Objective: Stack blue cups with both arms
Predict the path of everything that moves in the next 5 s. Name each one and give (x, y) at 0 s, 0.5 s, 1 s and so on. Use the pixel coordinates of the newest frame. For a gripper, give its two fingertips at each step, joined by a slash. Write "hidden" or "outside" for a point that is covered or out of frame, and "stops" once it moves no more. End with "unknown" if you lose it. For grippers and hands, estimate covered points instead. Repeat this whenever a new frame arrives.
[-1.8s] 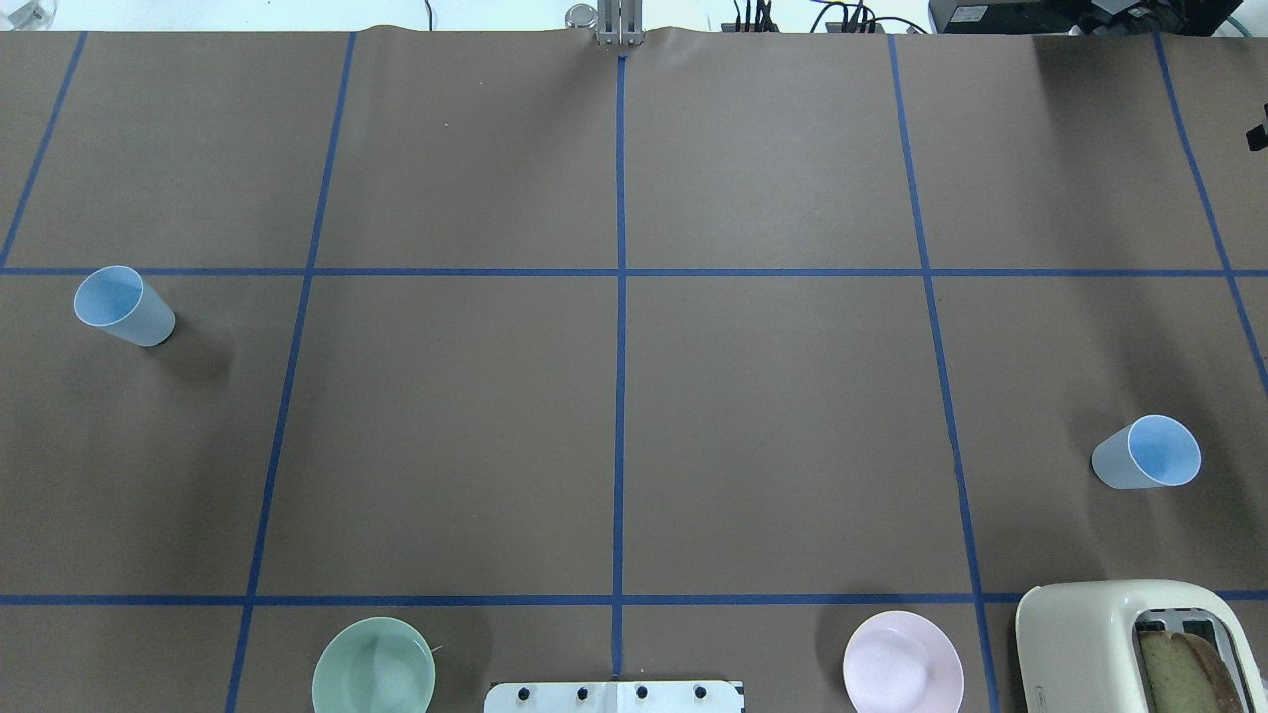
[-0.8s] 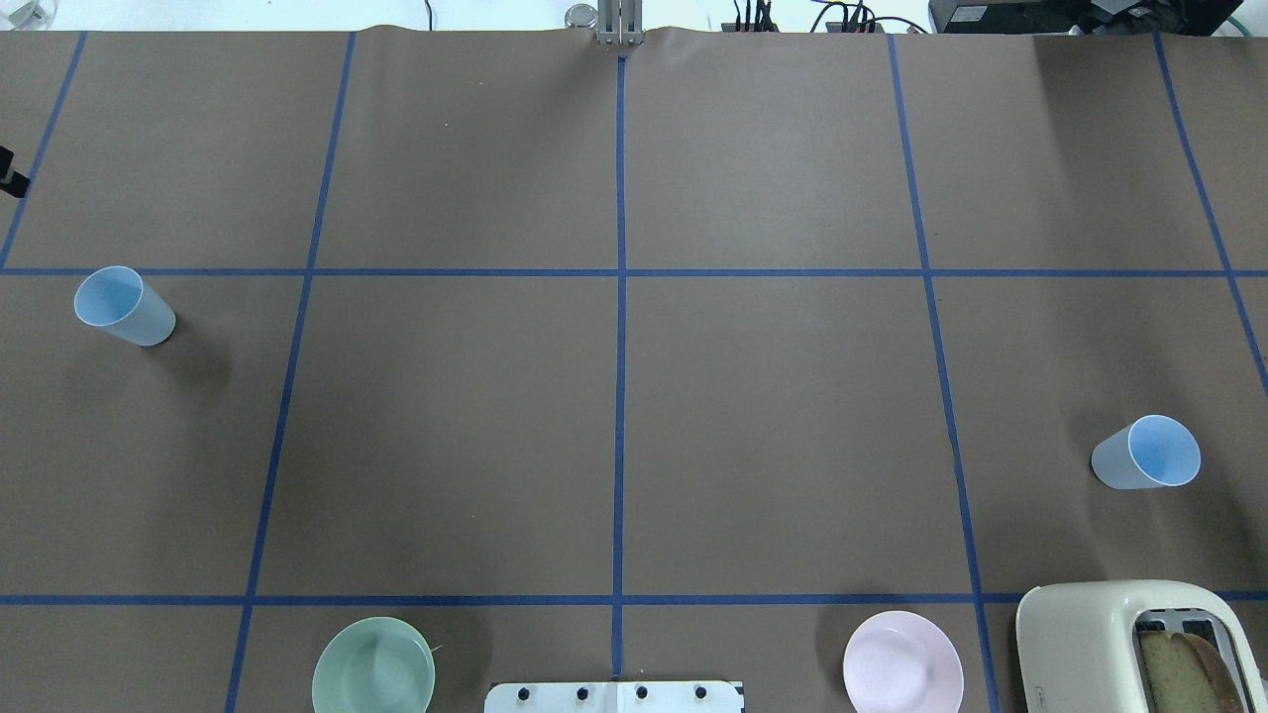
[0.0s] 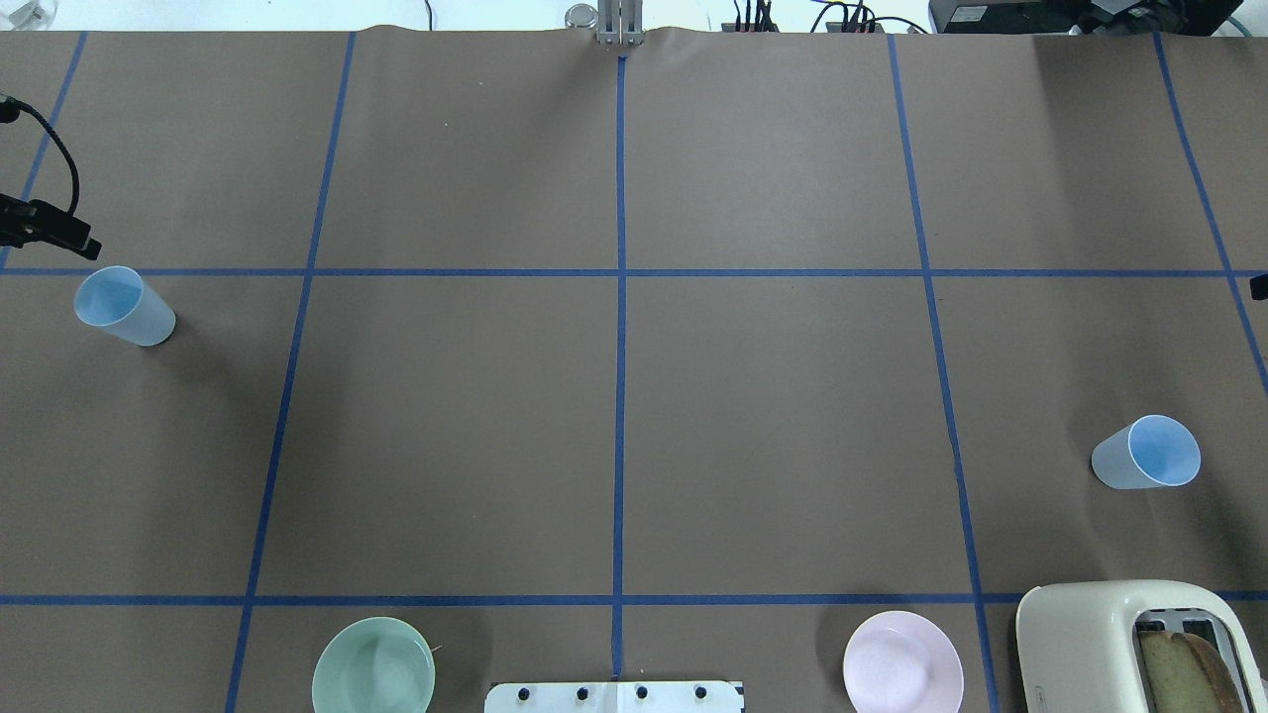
light blue cup: (125, 305) (125, 305) (125, 305) (133, 299) (174, 270) (230, 229) (333, 193) (421, 212) (439, 223) (446, 230) (472, 241)
robot's left gripper: (26, 238)/(94, 250) (37, 266)/(103, 277) (55, 280)/(115, 291) (88, 290)/(122, 296) (126, 287)/(128, 288) (204, 223)/(206, 223) (310, 193)/(313, 193) (389, 217)/(392, 217) (409, 228)/(411, 228) (414, 235)/(417, 234) (440, 245)/(442, 245)
robot's right gripper: (1256, 290)/outside (1255, 290)/outside (1254, 288)/outside (1253, 287)/outside (1254, 299)/outside (1206, 337)/outside (1162, 389)/(1235, 393) (1156, 426)/(1228, 429) (1136, 440)/(1208, 442) (1138, 443)/(1201, 445) (1154, 444)/(1166, 444)

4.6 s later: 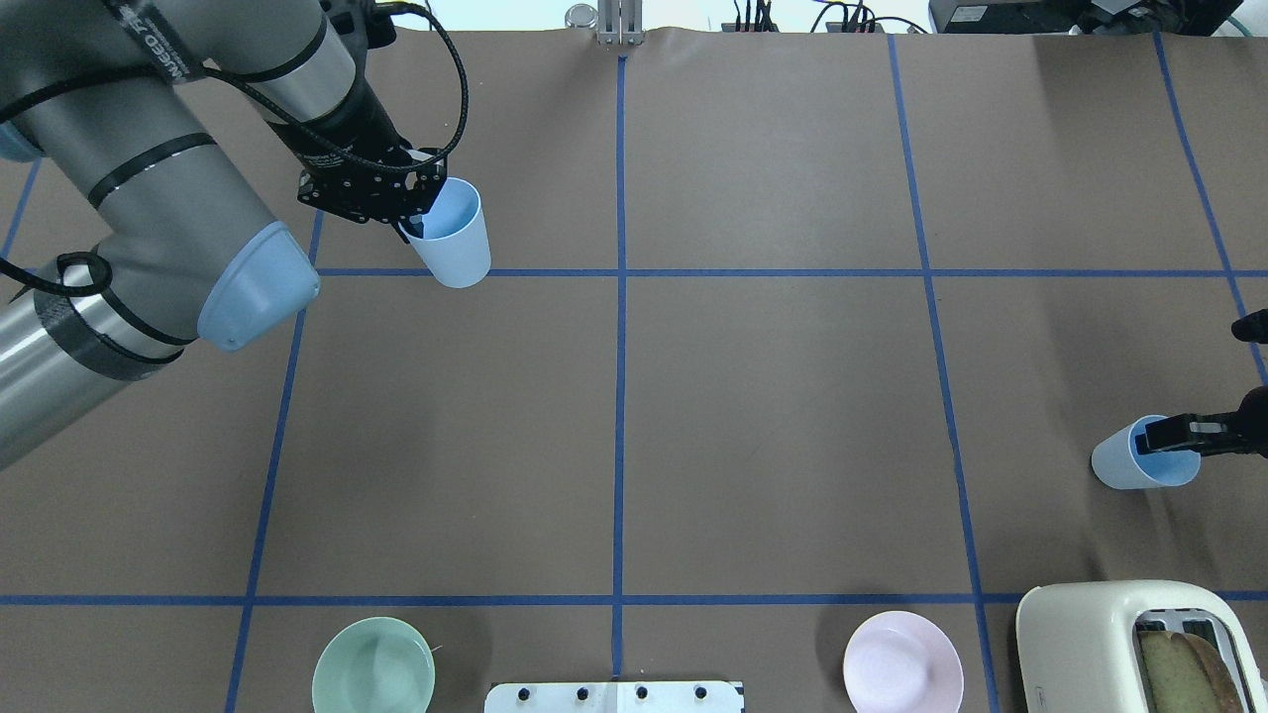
light blue cup: (448, 232) (485, 248) (553, 285) (605, 328) (618, 340) stops
light blue cup: (1147, 452) (1132, 440) (1123, 404) (1079, 281) (1073, 232) (1069, 208) (1034, 171) (880, 182) (727, 224) (643, 255) (618, 274)
robot's left gripper: (416, 235)/(419, 235) (450, 249)/(453, 249) (524, 288)/(527, 287) (575, 328)/(578, 328) (587, 342)/(589, 342) (584, 342)/(610, 338) (519, 304)/(594, 291) (286, 201)/(358, 190) (96, 191)/(163, 196) (36, 199)/(102, 208) (23, 201)/(90, 210)
robot's right gripper: (1140, 444)/(1196, 445) (1156, 444)/(1161, 444) (1148, 406)/(1150, 406) (1104, 289)/(1106, 290) (1104, 219)/(1106, 220) (1101, 213)/(1104, 214) (1069, 172)/(1072, 173) (913, 191)/(916, 192) (740, 237)/(743, 238) (678, 258)/(681, 259) (652, 271)/(654, 272)

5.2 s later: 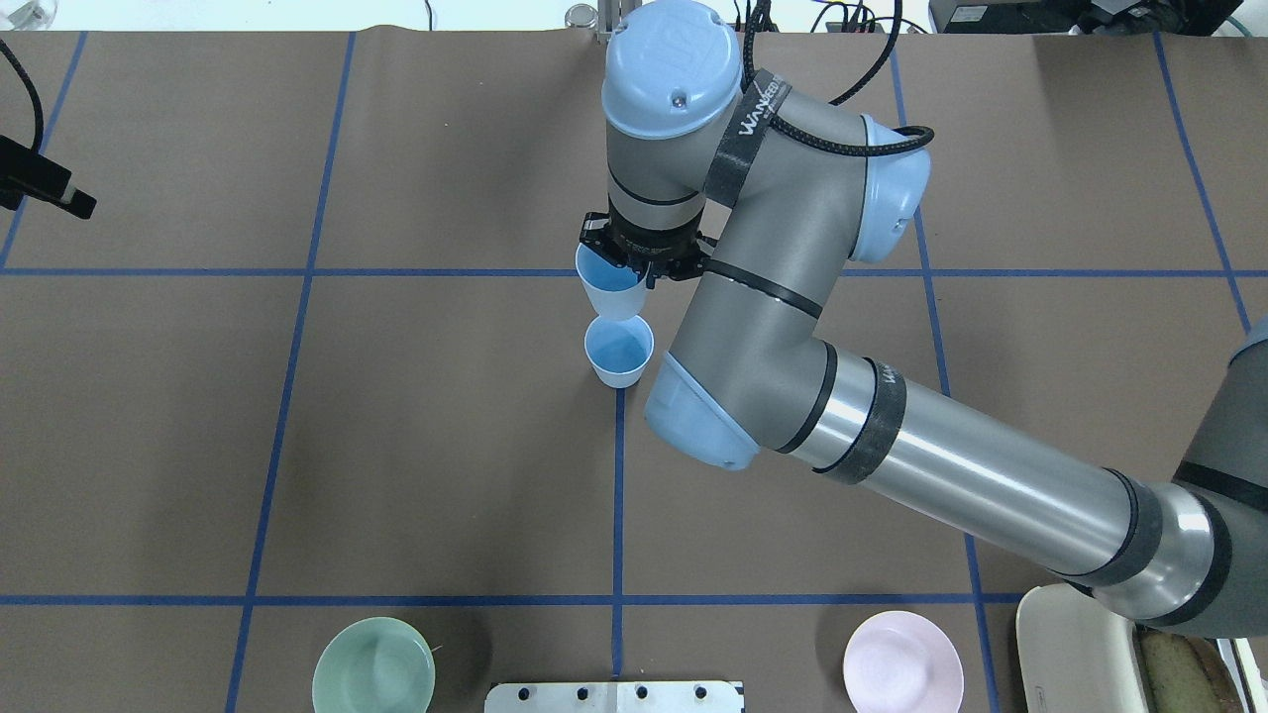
light blue cup: (612, 279) (607, 293) (610, 302) (612, 312) (614, 322) (616, 332) (618, 341) stops
robot's left gripper: (22, 201)/(89, 210) (21, 201)/(88, 210) (21, 202)/(88, 211) (21, 202)/(87, 211) (21, 204)/(88, 212) (22, 205)/(89, 213) (23, 205)/(90, 213) (13, 203)/(79, 213) outside/(9, 225) outside outside
robot's right gripper: (647, 278)/(649, 278) (639, 296)/(642, 297) (645, 302)/(648, 302) (645, 312)/(648, 313) (642, 317)/(645, 318) (647, 316)/(650, 317) (622, 311)/(679, 323) (687, 254)/(771, 267) (898, 184)/(984, 184) (1113, 207)/(1192, 197) (1248, 217)/outside

